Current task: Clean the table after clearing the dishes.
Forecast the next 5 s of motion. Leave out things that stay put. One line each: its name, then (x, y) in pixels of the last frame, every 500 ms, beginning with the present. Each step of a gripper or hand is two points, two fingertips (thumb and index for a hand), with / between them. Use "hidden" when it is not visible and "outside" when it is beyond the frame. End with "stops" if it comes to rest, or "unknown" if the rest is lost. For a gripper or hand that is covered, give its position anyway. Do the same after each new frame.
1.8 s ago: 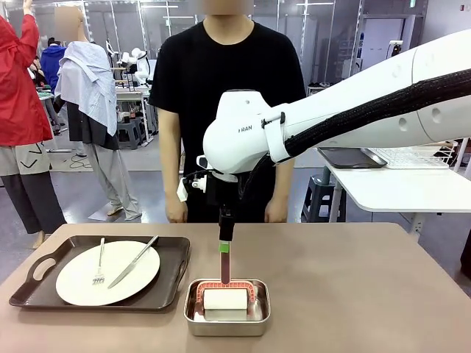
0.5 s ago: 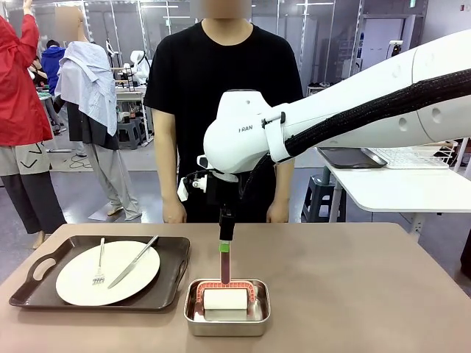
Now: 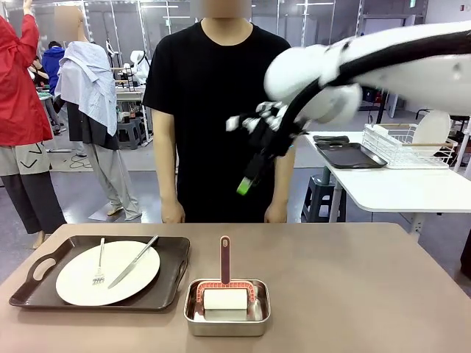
dark brown handled tray: (103, 273) (103, 273) (103, 273) (103, 273) (106, 271) (120, 260) (155, 242) (261, 210) (329, 173) (348, 152) (346, 148)
white plate: (108, 273) (108, 273) (108, 273) (108, 273) (111, 271) (124, 259) (158, 241) (261, 208) (327, 171) (344, 150) (342, 145)
metal fork: (100, 262) (100, 262) (100, 262) (100, 262) (103, 260) (115, 250) (146, 233) (242, 206) (314, 174) (335, 154) (336, 149)
metal table knife: (132, 263) (132, 263) (132, 263) (132, 263) (134, 261) (144, 253) (171, 237) (262, 204) (322, 170) (338, 149) (337, 145)
hand on the left: (183, 221)/(178, 226) (182, 221)/(178, 226) (169, 220)/(163, 225) (113, 220)/(104, 224) (77, 223)/(69, 228) (89, 225)/(78, 230) (119, 217)/(107, 224) (210, 202)/(205, 212) (301, 184)/(292, 191) (340, 168)/(329, 173) (343, 159)/(333, 164)
hand on the right: (266, 220)/(270, 226) (264, 220)/(269, 226) (258, 219)/(263, 225) (232, 220)/(238, 228) (196, 238)/(205, 249) (198, 232)/(205, 241) (216, 218)/(223, 225) (282, 185)/(290, 190) (307, 156)/(313, 159) (310, 139)/(315, 142) (311, 132)/(316, 137)
robot's left gripper: outside outside outside outside outside outside outside outside (65, 111)/(68, 123) (151, 170)/(156, 167) (157, 171)/(163, 167)
robot's right gripper: (253, 184)/(242, 191) (360, 184)/(347, 169) outside/(469, 203) outside stops

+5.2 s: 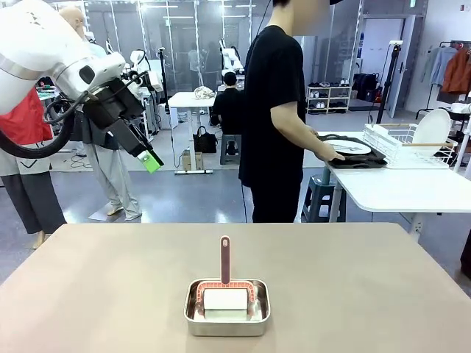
metal fork: (339, 150) (341, 153) (342, 154) (343, 154) (344, 154) (345, 139) (348, 114) (348, 112) (344, 110) (339, 105) (345, 108)
pink lint roller: (225, 282) (225, 282) (225, 282) (225, 282) (225, 282) (225, 283) (225, 284) (225, 284) (225, 285) (225, 286) (209, 278)
dark gray cloth: (331, 140) (331, 140) (331, 140) (331, 140) (331, 140) (337, 132) (346, 119) (350, 115) (348, 110) (343, 103) (338, 103)
hand on the left: (344, 158)/(334, 163) (343, 159)/(340, 166) (339, 162)/(338, 170) (345, 151)/(342, 157) (346, 149)/(343, 155) (346, 138)/(344, 144) (346, 117)/(348, 122) (345, 111)/(347, 116) (342, 107)/(343, 112) (337, 102)/(339, 107) (345, 105)/(348, 110)
hand on the right: (314, 132)/(319, 137) (318, 135)/(322, 139) (319, 135)/(324, 140) (319, 137)/(325, 141) (317, 138)/(324, 141) (324, 128)/(331, 131) (337, 112)/(343, 115) (342, 108)/(350, 110) (341, 104)/(350, 106) (337, 98)/(347, 100) outside
robot's left gripper: (157, 171)/(162, 167) (197, 191)/(204, 184) (217, 207)/(222, 198) (229, 226)/(230, 218) (227, 243)/(228, 234) (226, 260)/(227, 250) (225, 270)/(226, 260) (226, 272)/(226, 265) (226, 272)/(225, 270) (226, 272)/(226, 271) (221, 246)/(221, 245)

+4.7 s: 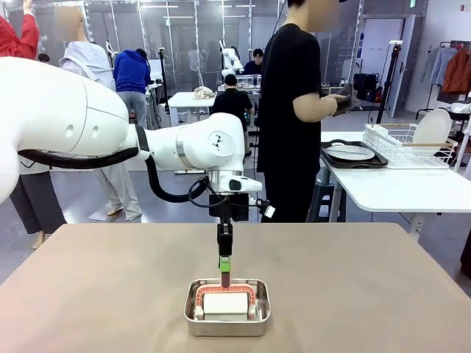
metal fork: (337, 103) (351, 112) (364, 120) (375, 128) (375, 134) stops
metal table knife: (345, 151) (345, 151) (345, 151) (345, 151) (345, 151) (348, 127) (349, 114) (350, 107) (345, 106) (351, 96) (344, 103)
pink lint roller: (225, 286) (198, 272) (172, 259) (150, 246) (149, 238) (157, 250) (154, 259) (145, 264) (121, 264) (92, 264) (60, 262)
dark gray cloth: (341, 101) (335, 105) (330, 109) (327, 114) (332, 119) (338, 115) (346, 109) (352, 104) (348, 100) (341, 98) (341, 103)
hand on the left: (335, 100)/(337, 105) (352, 109)/(355, 113) (370, 117)/(372, 120) (378, 128)/(380, 130) (349, 146)/(347, 150) (349, 128)/(351, 133) (345, 115)/(348, 120) (338, 107)/(341, 111) (338, 109)/(341, 113) (348, 100)/(351, 104) (338, 105)/(341, 110)
hand on the right: (336, 96)/(346, 97) outside outside outside outside (328, 111)/(336, 115) (330, 107)/(339, 109) (332, 102)/(342, 103) (331, 98)/(339, 101) stops
robot's left gripper: (226, 271)/(226, 269) (207, 214)/(205, 214) (147, 216)/(143, 218) (142, 233)/(137, 235) (142, 224)/(136, 227) (152, 238)/(147, 241) (151, 247)/(146, 250) (138, 251)/(133, 256) (113, 253)/(109, 257) (82, 252)/(78, 257) (46, 249)/(40, 253)

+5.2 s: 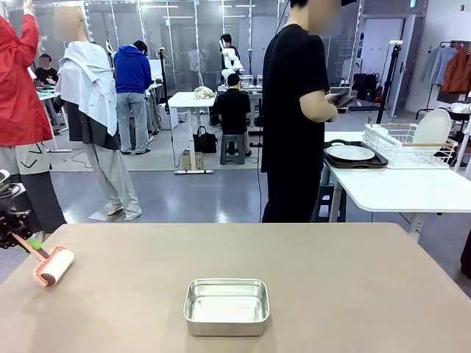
white plate: (350, 152) (350, 152) (350, 152) (350, 152) (342, 141) (351, 135) (349, 130) (349, 129) (365, 120) (388, 102) (414, 120)
metal table knife: (341, 103) (360, 115) (378, 128) (380, 133) stops
pink lint roller: (47, 261) (25, 251) (2, 241) (1, 223) (1, 223) (39, 204) (116, 203) (171, 226) (192, 245) (210, 257) (220, 268)
dark gray cloth: (339, 100) (332, 105) (325, 110) (336, 113) (346, 127) (342, 130) (349, 129) (353, 121) (345, 121) (334, 126) hidden
hand on the left: (334, 108)/(337, 113) (357, 117)/(360, 120) (380, 126)/(383, 127) (356, 157)/(361, 161) (351, 138)/(349, 145) (352, 130)/(349, 136) (348, 124)/(343, 130) (347, 124)/(340, 130) (363, 114)/(356, 121) (386, 96)/(383, 104) (416, 106)/(415, 113)
hand on the right: (331, 96)/(339, 96) outside outside outside outside (329, 127)/(336, 132) (332, 123)/(342, 127) (335, 113)/(346, 115) (331, 112)/(341, 115) (325, 118)/(330, 124) outside
robot's left gripper: (38, 248)/(31, 252) (7, 249)/outside outside outside outside (4, 196)/outside (128, 187)/(122, 182) (174, 226)/(174, 218) (171, 226)/(172, 219) (206, 247)/(207, 240) (222, 259)/(223, 252)

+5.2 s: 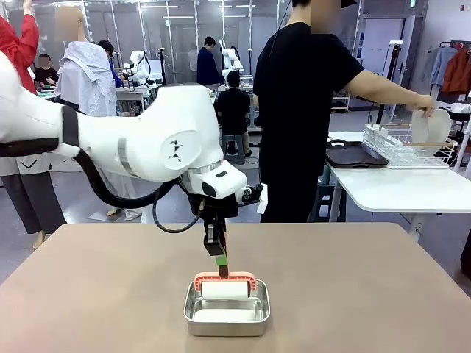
white plate: (425, 126) (420, 135) stops
pink lint roller: (224, 272) (232, 285) stops
hand on the left: (428, 110)/(428, 117) (431, 117)/(432, 124) (370, 160)/(375, 165) (296, 175)/(288, 182) (316, 175)/(310, 180) (301, 179)/(294, 184) (277, 181)/(272, 187) (183, 193)/(181, 201) (198, 193)/(197, 199) (197, 202)/(195, 209) (195, 212)/(193, 219)
hand on the right: outside outside outside (326, 139)/(334, 138) outside (297, 159)/(297, 165) (296, 165)/(296, 172) (269, 185)/(272, 193) (268, 200)/(271, 207) (274, 209)/(278, 215) (281, 217)/(285, 223)
robot's left gripper: (223, 263)/(224, 257) (232, 276)/(233, 271) (231, 277)/(234, 259) (229, 275)/(232, 255) (229, 271)/(232, 250) (230, 273)/(233, 252) (217, 243)/(214, 229) (96, 181)/(99, 191) outside outside outside

